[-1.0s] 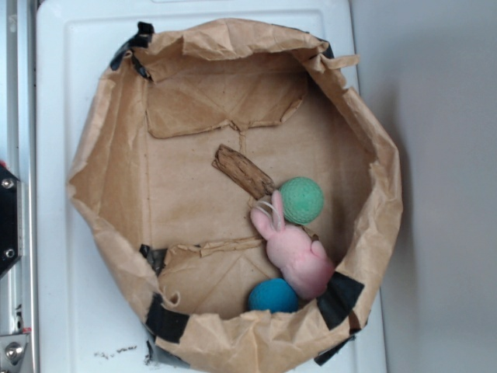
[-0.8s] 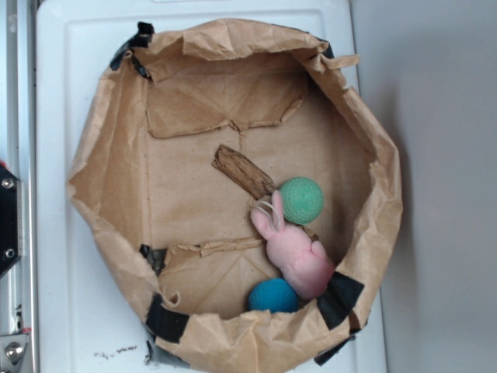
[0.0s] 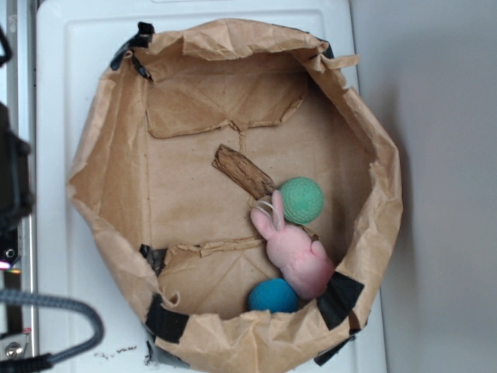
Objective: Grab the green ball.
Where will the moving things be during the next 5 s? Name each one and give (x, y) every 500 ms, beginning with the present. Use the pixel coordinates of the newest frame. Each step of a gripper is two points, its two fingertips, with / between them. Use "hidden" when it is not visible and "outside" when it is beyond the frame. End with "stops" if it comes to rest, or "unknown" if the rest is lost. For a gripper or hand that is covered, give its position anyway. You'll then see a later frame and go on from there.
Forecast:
black robot gripper: outside (141, 270)/(188, 261) (163, 267)/(210, 258) (217, 250)/(261, 239) (290, 236)/(332, 227) (266, 215)/(306, 206) (250, 186)/(287, 175) (268, 191)/(301, 179) (286, 196)/(316, 182) (282, 221)/(313, 207) (291, 247)/(322, 235)

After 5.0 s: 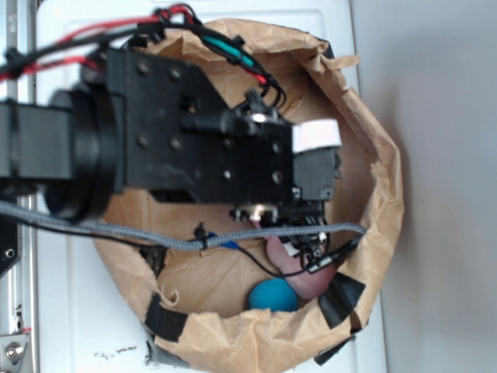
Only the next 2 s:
green ball: hidden hidden hidden (269, 193) (251, 190)
black robot gripper: (291, 247)/(322, 235) (324, 244)/(352, 230) (340, 241)/(367, 228) (310, 225)/(344, 213) (281, 211)/(324, 199)

